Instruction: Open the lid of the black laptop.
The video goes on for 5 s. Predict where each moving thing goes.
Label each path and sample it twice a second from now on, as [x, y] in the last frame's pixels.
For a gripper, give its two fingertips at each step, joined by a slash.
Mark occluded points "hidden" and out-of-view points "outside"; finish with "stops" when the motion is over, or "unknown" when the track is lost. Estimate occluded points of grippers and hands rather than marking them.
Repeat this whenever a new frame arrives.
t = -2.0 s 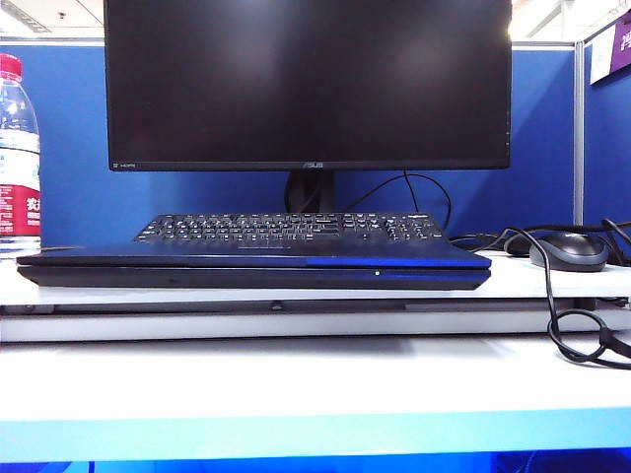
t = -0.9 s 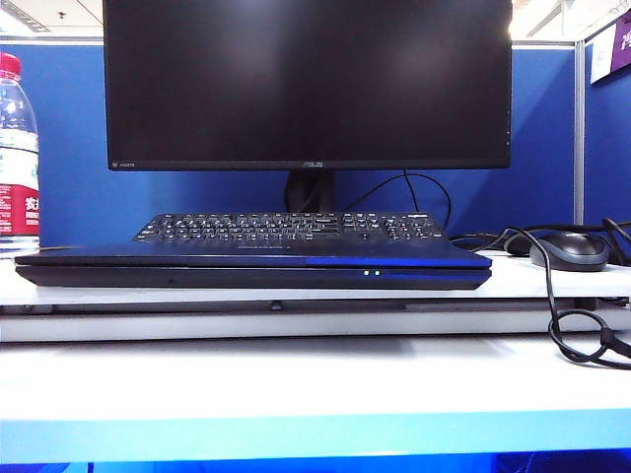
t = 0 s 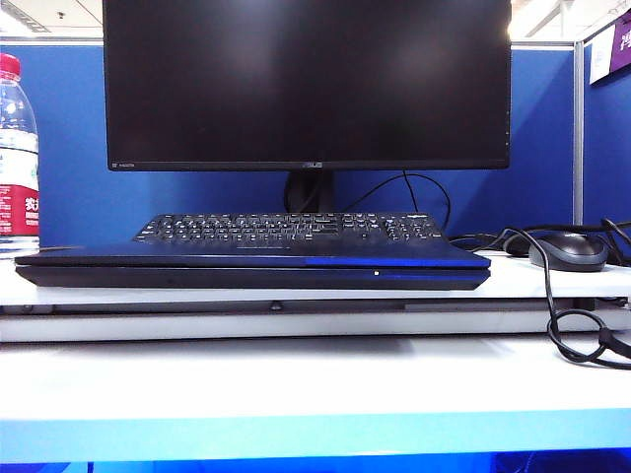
robot's left gripper: outside [71, 26]/[71, 26] [85, 223]/[85, 223] [66, 260]/[66, 260] [82, 279]/[82, 279] [100, 268]/[100, 268] [93, 271]/[93, 271] [90, 273]/[90, 273] stops
robot's right gripper: outside [346, 20]/[346, 20] [292, 185]/[292, 185] [364, 264]/[364, 264] [377, 281]/[377, 281] [377, 292]/[377, 292] [375, 292]/[375, 292] [376, 293]/[376, 293] [392, 301]/[392, 301] [392, 297]/[392, 297] [395, 283]/[395, 283]

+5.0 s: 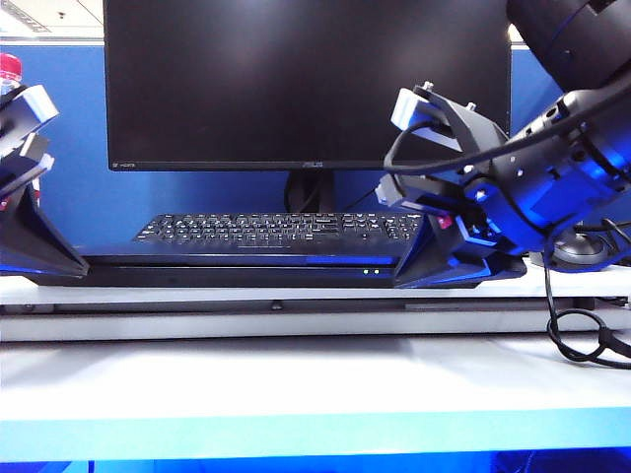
black laptop: [256, 264] [256, 262] [256, 260] [257, 252] [261, 223] [266, 195] [270, 178] [273, 170] stops
robot's left gripper: [88, 274]/[88, 274] [84, 279]/[84, 279] [89, 269]/[89, 269] [96, 248]/[96, 248] [113, 196]/[113, 196] [121, 147]/[121, 147] [142, 130]/[142, 130] [158, 69]/[158, 69] [186, 71]/[186, 71] [196, 59]/[196, 59] [196, 59]/[196, 59]
robot's right gripper: [394, 283]/[394, 283] [398, 256]/[398, 256] [401, 253]/[401, 253] [397, 239]/[397, 239] [401, 201]/[401, 201] [402, 143]/[402, 143] [399, 107]/[399, 107] [423, 45]/[423, 45] [401, 4]/[401, 4] [376, 15]/[376, 15] [378, 51]/[378, 51]

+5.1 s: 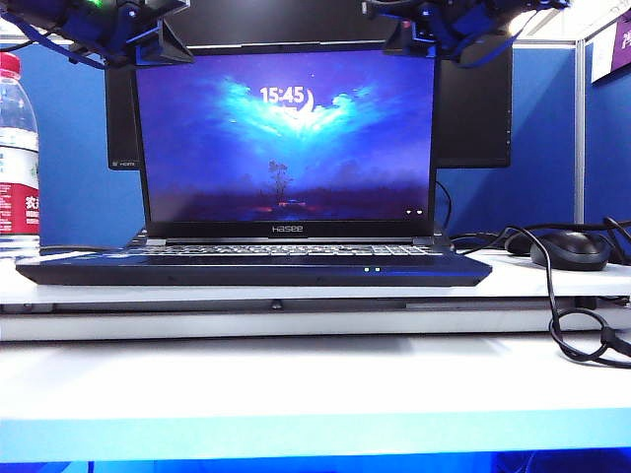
robot's left gripper: [196, 59]/[196, 59] [200, 62]/[200, 62] [202, 50]/[202, 50] [216, 76]/[216, 76] outside outside stops
robot's right gripper: [382, 50]/[382, 50] [386, 58]/[386, 58] [402, 61]/[402, 61] [402, 46]/[402, 46] outside outside stops

